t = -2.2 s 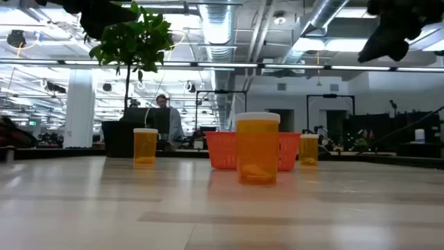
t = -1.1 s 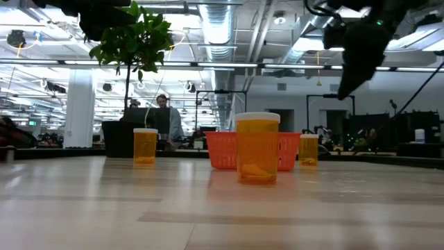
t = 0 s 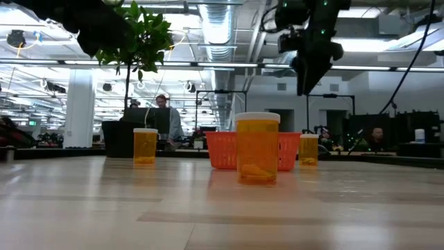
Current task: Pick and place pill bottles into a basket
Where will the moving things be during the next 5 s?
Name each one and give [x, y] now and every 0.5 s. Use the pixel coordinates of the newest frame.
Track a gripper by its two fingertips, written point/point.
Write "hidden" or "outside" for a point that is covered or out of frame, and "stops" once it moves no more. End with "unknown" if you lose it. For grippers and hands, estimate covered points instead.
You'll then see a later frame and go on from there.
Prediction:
robot's right gripper: [306, 96]/[300, 97] [309, 103]/[306, 104] [309, 105]/[304, 107] [304, 104]/[301, 106] [315, 118]/[313, 120] [316, 120]/[310, 121] [314, 123]/[308, 123] [317, 129]/[310, 130] [314, 128]/[308, 129] stops

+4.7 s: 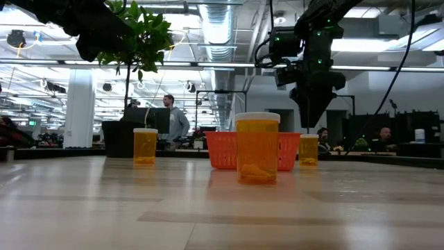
robot's right gripper: [311, 127]/[304, 128] [313, 128]/[307, 127] [314, 128]/[305, 127] [311, 133]/[301, 133] [313, 136]/[302, 135] [313, 136]/[303, 135] [318, 143]/[307, 142] [315, 143]/[304, 141] stops

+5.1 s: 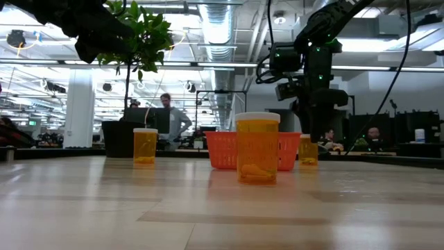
amber pill bottle with white cap: [309, 150] [308, 149] [303, 140] [295, 124] [286, 108] [279, 95] [275, 87] [271, 82] [271, 96] [272, 110] [276, 119]
robot's right gripper: [313, 142]/[306, 142] [312, 141]/[305, 140] [312, 138]/[305, 138] [304, 126]/[299, 126] [292, 103]/[286, 103] [286, 84]/[279, 86] [282, 75]/[274, 78] [276, 70]/[270, 74] [277, 88]/[272, 92] [283, 103]/[276, 107] [283, 111]/[276, 114]

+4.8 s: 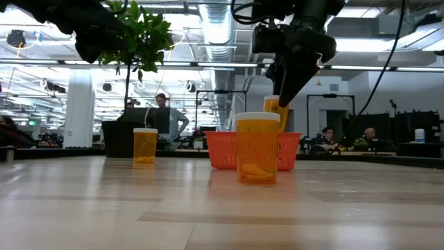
amber pill bottle with white cap: [275, 117] [277, 122] [278, 135] [279, 147] stops
robot's left gripper: [130, 48]/[126, 31] [130, 48]/[126, 31] [128, 49]/[123, 31] [127, 50]/[121, 33] [127, 50]/[121, 33] [127, 49]/[121, 32] [125, 56]/[119, 41] [142, 68]/[138, 59] [156, 86]/[154, 78] [160, 85]/[161, 79] [155, 96]/[157, 87]
robot's right gripper: [281, 107]/[274, 110] [283, 112]/[276, 115] [284, 138]/[274, 138] [286, 137]/[275, 138] [286, 133]/[274, 135] [280, 107]/[268, 111] [296, 82]/[287, 90] [305, 95]/[301, 100] [306, 75]/[306, 79] [307, 61]/[308, 65] [308, 61]/[308, 65]

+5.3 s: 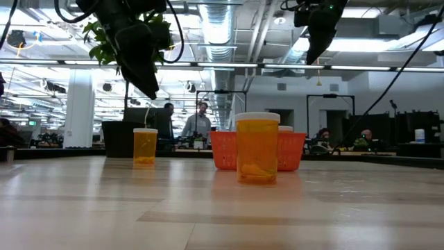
robot's left gripper: [155, 99]/[157, 92] [154, 108]/[155, 102] [146, 112]/[146, 108] [152, 117]/[150, 113] [146, 121]/[143, 118] [146, 128]/[141, 126] [149, 128]/[143, 127] [148, 132]/[142, 130] [151, 135]/[144, 133] [151, 138]/[143, 137] [149, 138]/[141, 138]

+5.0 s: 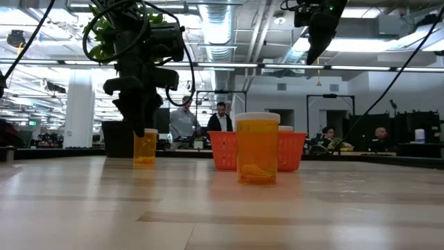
amber pill bottle with white cap: [145, 147] [145, 146] [149, 140] [163, 123] [185, 109] [207, 94] [230, 89] [232, 100] [235, 115] stops
robot's left gripper: [149, 138]/[141, 138] [148, 138]/[142, 138] [150, 131]/[145, 131] [166, 111]/[162, 112] [186, 84]/[183, 83] [203, 80]/[199, 77] [231, 82]/[226, 79] [233, 93]/[227, 88] [237, 106]/[231, 102] stops
robot's right gripper: [308, 62]/[308, 65] [306, 62]/[307, 64] [306, 62]/[307, 64] [306, 62]/[307, 64] [312, 63]/[312, 66] [314, 63]/[314, 67] [318, 65]/[319, 68] stops

